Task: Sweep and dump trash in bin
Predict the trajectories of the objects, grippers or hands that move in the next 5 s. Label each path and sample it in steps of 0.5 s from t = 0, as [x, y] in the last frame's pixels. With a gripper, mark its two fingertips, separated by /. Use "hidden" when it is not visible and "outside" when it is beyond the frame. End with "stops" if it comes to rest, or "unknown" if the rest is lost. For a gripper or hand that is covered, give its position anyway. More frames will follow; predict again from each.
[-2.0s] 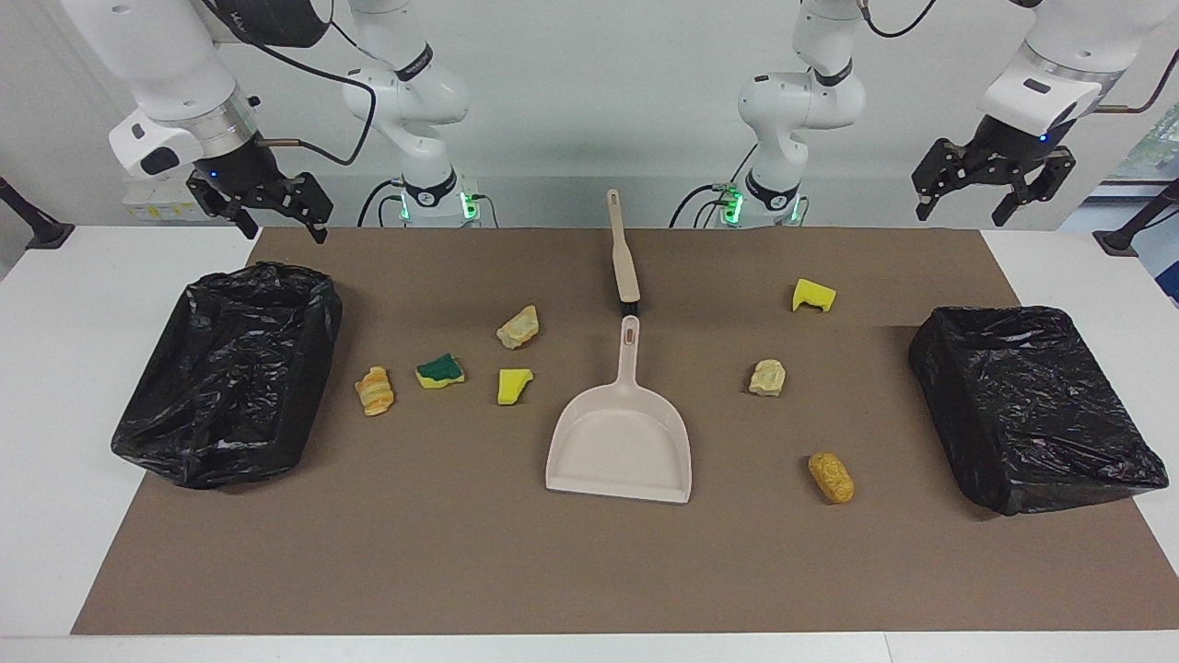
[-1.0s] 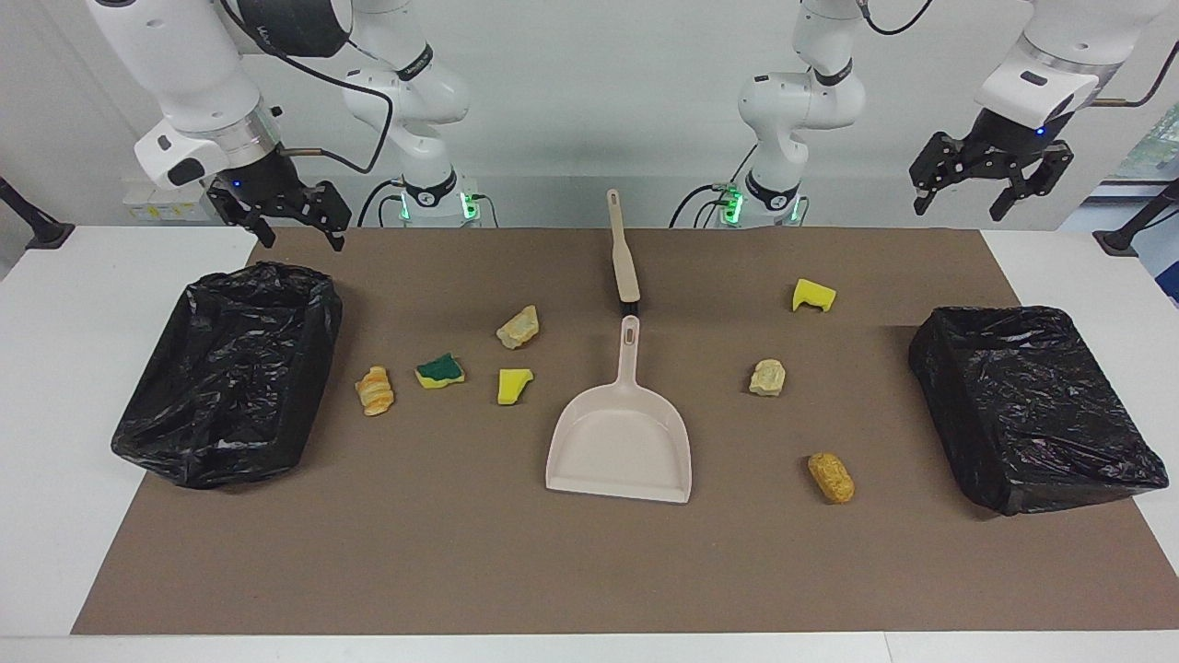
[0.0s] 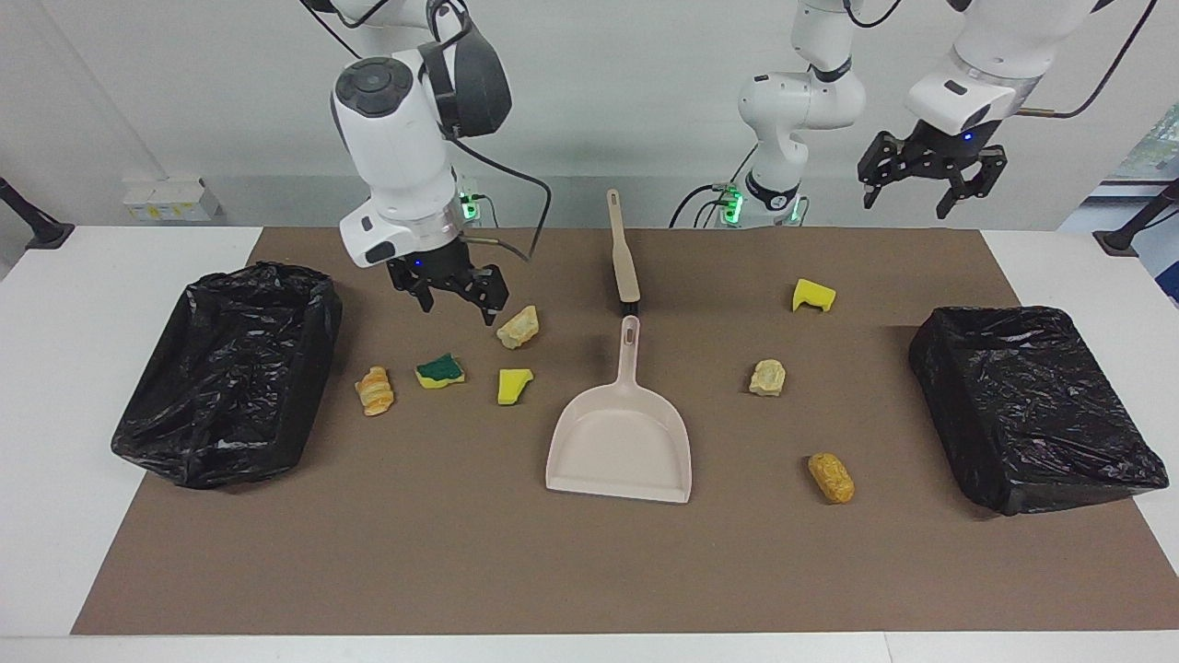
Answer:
beige dustpan: [621, 435] [621, 435] [621, 435] [621, 435] [621, 435] [621, 435] [608, 438] [595, 448] [587, 424] [589, 395] [594, 378]
beige hand brush: [623, 258] [623, 258] [623, 258] hidden hidden hidden hidden [726, 311] [769, 369] [847, 440] [882, 480]
robot's left gripper: [870, 205]/[937, 213] [782, 226]/[841, 241] [685, 223]/[736, 234] [626, 224]/[671, 231] [600, 227]/[641, 230] [603, 229]/[629, 231] [636, 236]/[648, 237] [715, 264]/[728, 266] [782, 322]/[797, 328] [872, 388]/[888, 396] [908, 452]/[926, 460]
robot's right gripper: [433, 309]/[490, 321] [511, 334]/[565, 346] [558, 347]/[611, 357] [604, 347]/[654, 355] [605, 351]/[644, 357] [612, 354]/[636, 358] [613, 356]/[631, 358] [549, 370]/[567, 364] [507, 370]/[520, 357] [504, 364]/[511, 348] [523, 367]/[525, 352]

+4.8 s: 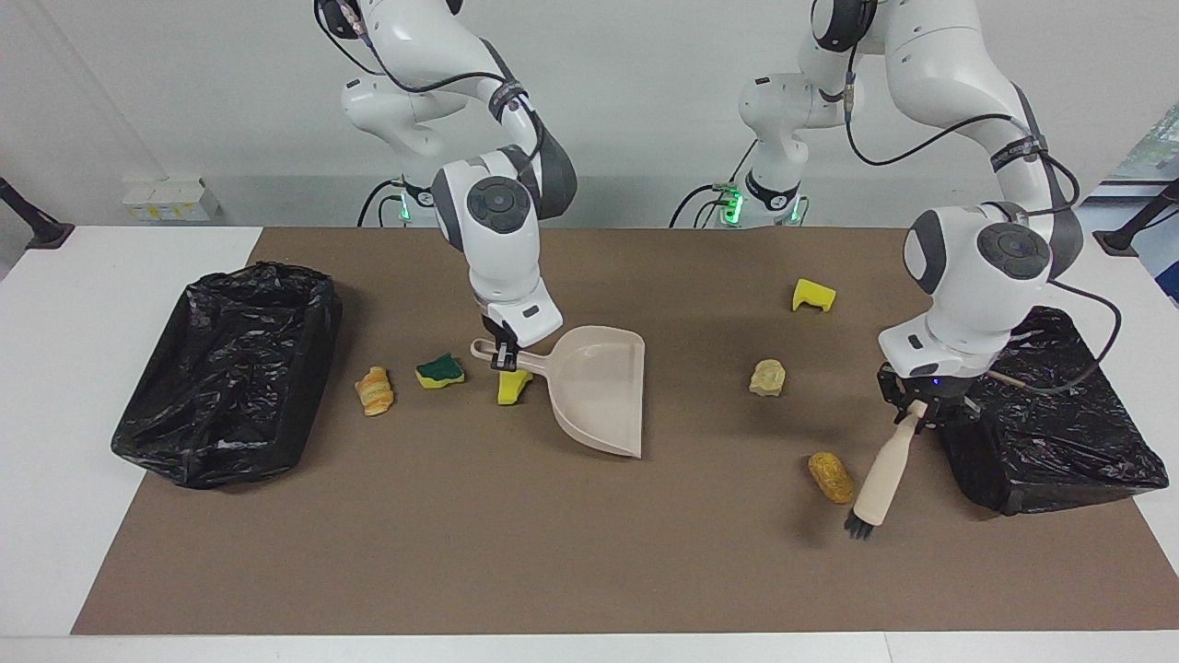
beige dustpan: [591, 383] [596, 373] [598, 366] [597, 364] [597, 362] [600, 360] [618, 352] [628, 348] stops
beige hand brush: [886, 471] [877, 489] [853, 475] [807, 413] [769, 367] [755, 347] [804, 301] [849, 272] [855, 271] [814, 293] [759, 318]
yellow sponge piece: [812, 295] [812, 295] [812, 295] hidden hidden [812, 295] [812, 295] [812, 295] [811, 295] [784, 301] [728, 312]
pale beige food scrap: [766, 378] [766, 378] [763, 375] [755, 370] [740, 363] [719, 356] stops
golden oval bread piece: [831, 477] [831, 477] [811, 460] [761, 417] [719, 386] [699, 382] stops
robot's left gripper: [902, 422]/[919, 429] [900, 465]/[917, 473] [883, 429]/[898, 438] [842, 361]/[855, 369] [780, 324]/[792, 331] [772, 309]/[784, 314] [817, 247]/[832, 249] [837, 228]/[850, 224] [831, 235]/[842, 229] [776, 261]/[787, 256] [728, 292]/[740, 287]
robot's right gripper: [510, 369]/[514, 353] [528, 364]/[530, 348] [523, 360]/[525, 344] [523, 359]/[525, 343] [522, 358]/[524, 343] [522, 357]/[523, 341] [547, 348]/[548, 333] stops

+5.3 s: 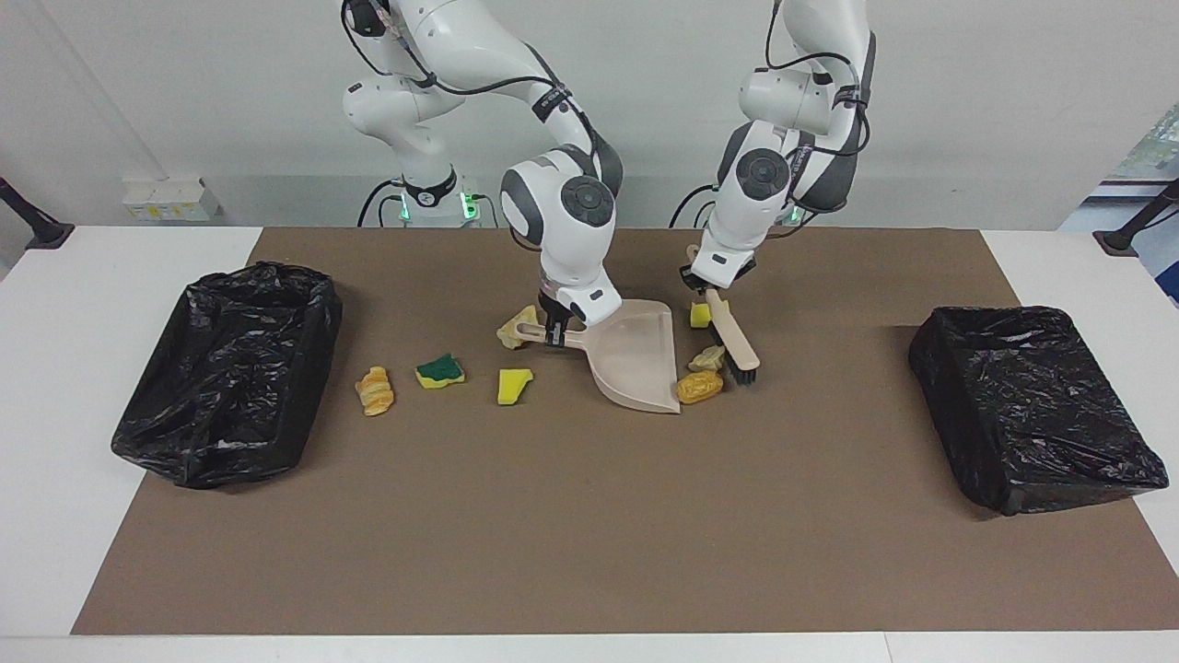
beige hand brush: [728, 326] [719, 298] [733, 281] [736, 274] [722, 286] [704, 309] [674, 307] [682, 308] [727, 342] [761, 385] [758, 400]
yellow sponge piece: [704, 313] [698, 308] [699, 309] [700, 309] [698, 314] [678, 322] [641, 321] [641, 317] [674, 313] stops
pale beige food scrap: [707, 359] [700, 357] [703, 357] [704, 357] [704, 357] [697, 358] [676, 360] [663, 359] [667, 355] stops
robot's left gripper: [699, 292]/[712, 289] [693, 260]/[706, 257] [709, 233]/[721, 228] [708, 243]/[719, 236] [676, 265]/[685, 258] [672, 292]/[681, 285] [633, 276]/[644, 272] [665, 268]/[678, 266] [719, 303]/[733, 304] [753, 349]/[767, 349] [748, 362]/[762, 363]

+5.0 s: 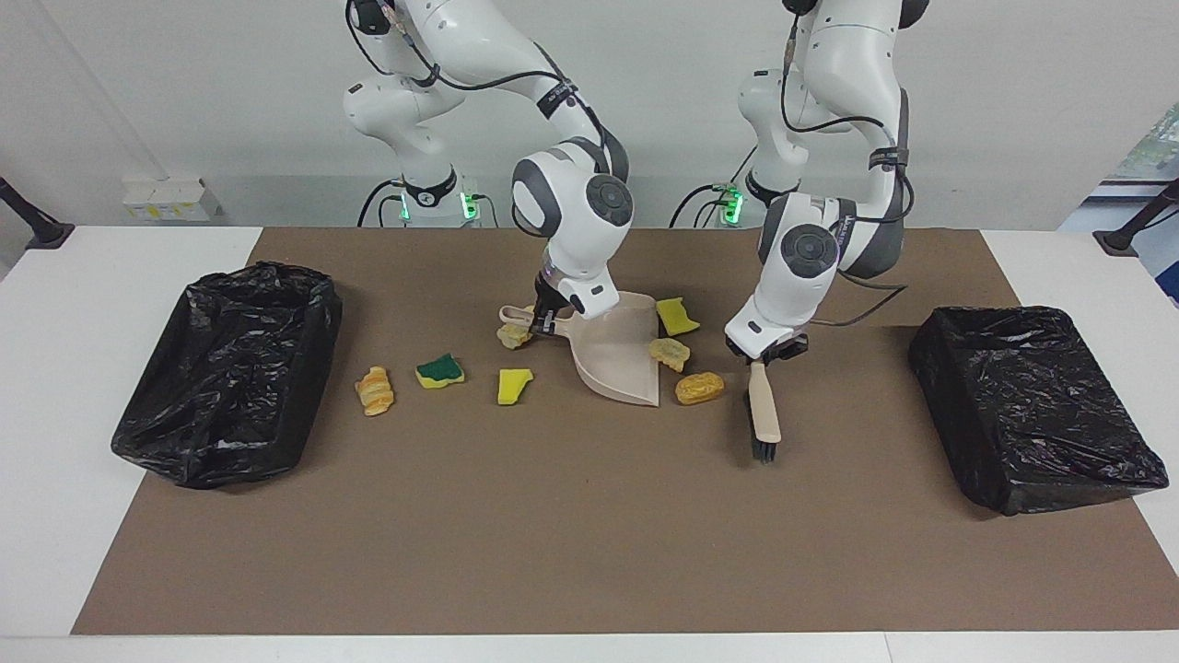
beige dustpan: [610, 343] [615, 337] [614, 337] [606, 339] [600, 338] [595, 324] [597, 319] [591, 314] [595, 313] [589, 310] [577, 316]
beige hand brush: [761, 402] [709, 367] [660, 328] [661, 314] [681, 310] [713, 306] [705, 304] [693, 301] [686, 297] [649, 281] [622, 259]
yellow sponge piece: [676, 315] [667, 310] [649, 305] [647, 305] [650, 313] [658, 306] [658, 306] [658, 306] [658, 306] [632, 301] [582, 295]
pale beige food scrap: [669, 352] [657, 342] [626, 332] [618, 336] [612, 334] [606, 320] [604, 313] [599, 310] [607, 311] [599, 308] [562, 315]
golden oval bread piece: [700, 387] [675, 379] [627, 366] [616, 369] [611, 368] [606, 355] [610, 348] [602, 343] [608, 341] [600, 338] [588, 344]
robot's left gripper: [749, 363]/[763, 364] [700, 337]/[713, 338] [648, 289]/[661, 290] [652, 279]/[666, 278] [656, 281]/[669, 278] [693, 267]/[706, 265] [692, 259]/[705, 260] [677, 257]/[689, 257] [667, 256]/[679, 256] [641, 242]/[653, 243] [608, 224]/[621, 225]
robot's right gripper: [535, 333]/[537, 318] [541, 327]/[543, 313] [538, 327]/[541, 312] [527, 332]/[529, 317] [525, 337]/[526, 322] [519, 330]/[519, 315] [520, 336]/[517, 321] [514, 326]/[512, 311] [522, 317]/[521, 302] [514, 314]/[514, 299] [502, 318]/[503, 303]

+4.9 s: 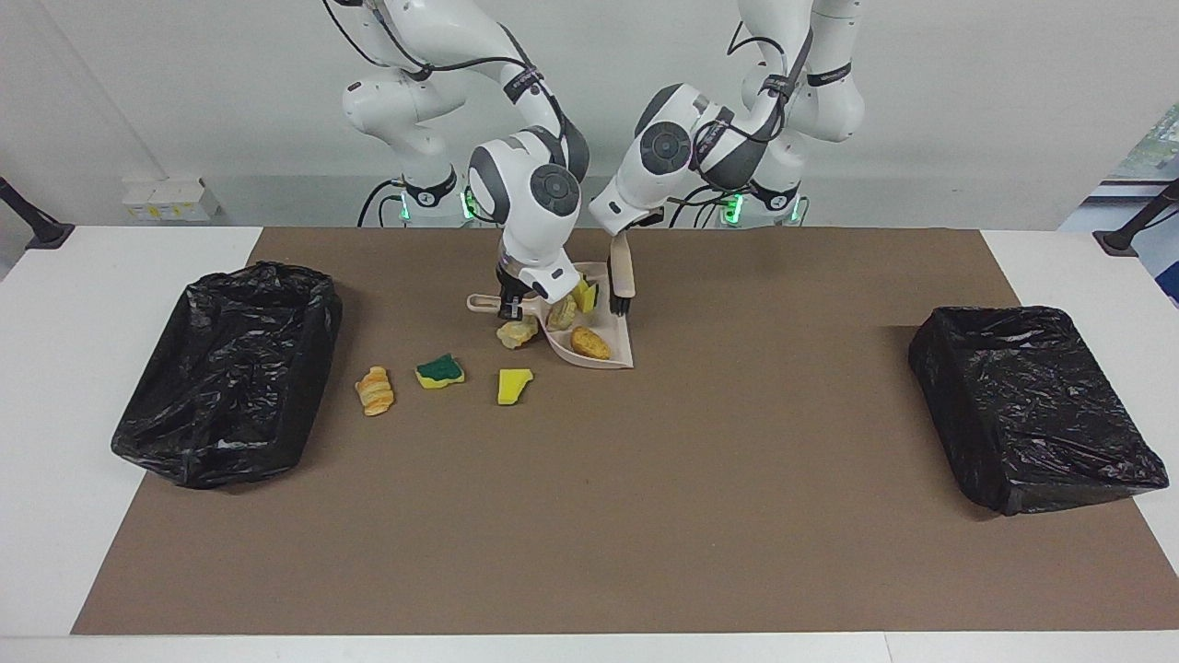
beige dustpan: [578, 315] [573, 322] [569, 331] [538, 335] [480, 338] [374, 344] [235, 335] [176, 319] [168, 313] [155, 301] [209, 321]
beige hand brush: [621, 263] [626, 240] [632, 231] [626, 229] [622, 231] [624, 239] [623, 241] [610, 234] stops
yellow sponge piece: [584, 295] [577, 298] [580, 305] [552, 307] [494, 309] [391, 315] [259, 307] [214, 293] [236, 316] [248, 333] hidden
pale beige food scrap: [562, 313] [560, 320] [560, 329] [527, 333] [467, 336] [361, 344] [223, 333] [167, 315] [240, 334] [287, 346] hidden
golden oval bread piece: [589, 343] [584, 352] [582, 361] [548, 367] [485, 374] [379, 383] [235, 374] [178, 358] [196, 361] [239, 369] hidden
robot's left gripper: [610, 226]/[623, 227] [614, 199]/[627, 201] [612, 191]/[625, 190] [604, 198]/[616, 195] [602, 196]/[613, 195] [607, 201]/[618, 200] [604, 200]/[616, 199] [592, 200]/[619, 200] [616, 233]/[660, 232] [700, 277]/[749, 279] [780, 277]/[836, 281]
robot's right gripper: [504, 317]/[505, 302] [497, 325]/[498, 310] [492, 328]/[494, 313] [457, 332]/[460, 316] [395, 330]/[400, 313] [272, 344]/[278, 326] [124, 328]/[131, 310] [54, 299]/[63, 280] [44, 294]/[54, 274] [23, 272]/[32, 251] [81, 284]/[92, 265]

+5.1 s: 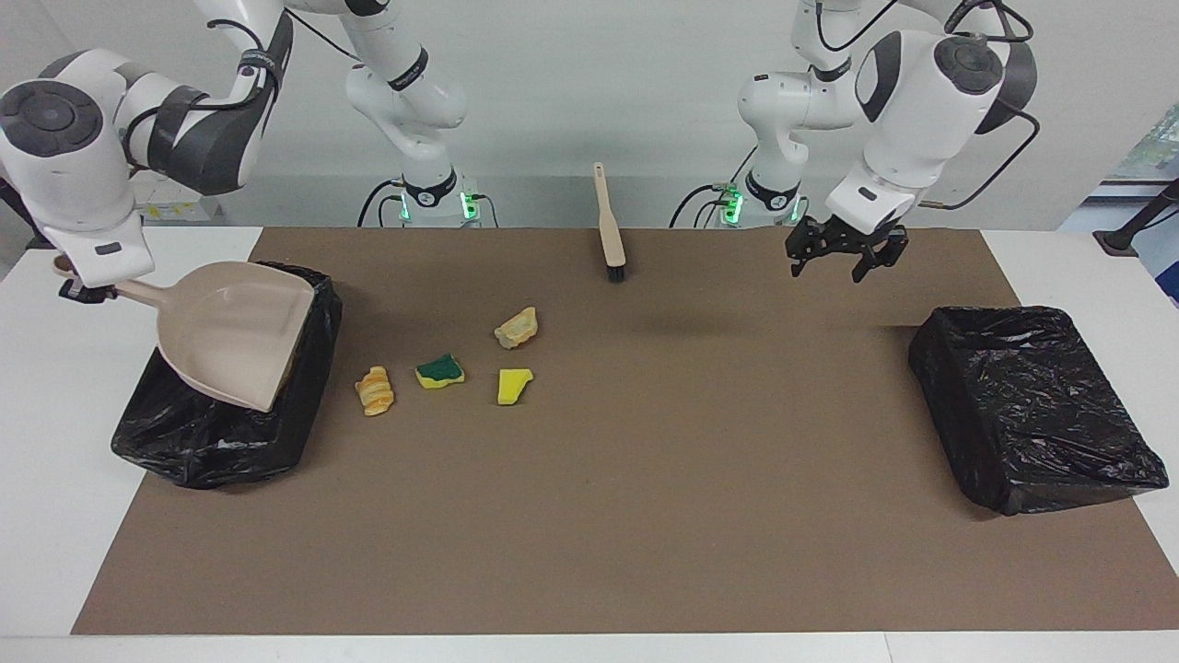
beige dustpan: [227, 328] [336, 364] [432, 381] [520, 396] [599, 407] [645, 407] [652, 401] [647, 396] stops
robot's left gripper: [797, 273]/[853, 278] [862, 254]/[927, 261] [885, 231]/[954, 239] stops
robot's right gripper: [106, 293]/[118, 275] [238, 309]/[254, 294] [372, 302]/[391, 292] [493, 311]/[513, 307] [586, 323]/[604, 320] [631, 331]/[649, 330] [630, 327]/[647, 325] [626, 322]/[643, 321] [601, 317]/[648, 314] [563, 315]/[615, 310] [536, 310]/[588, 301]

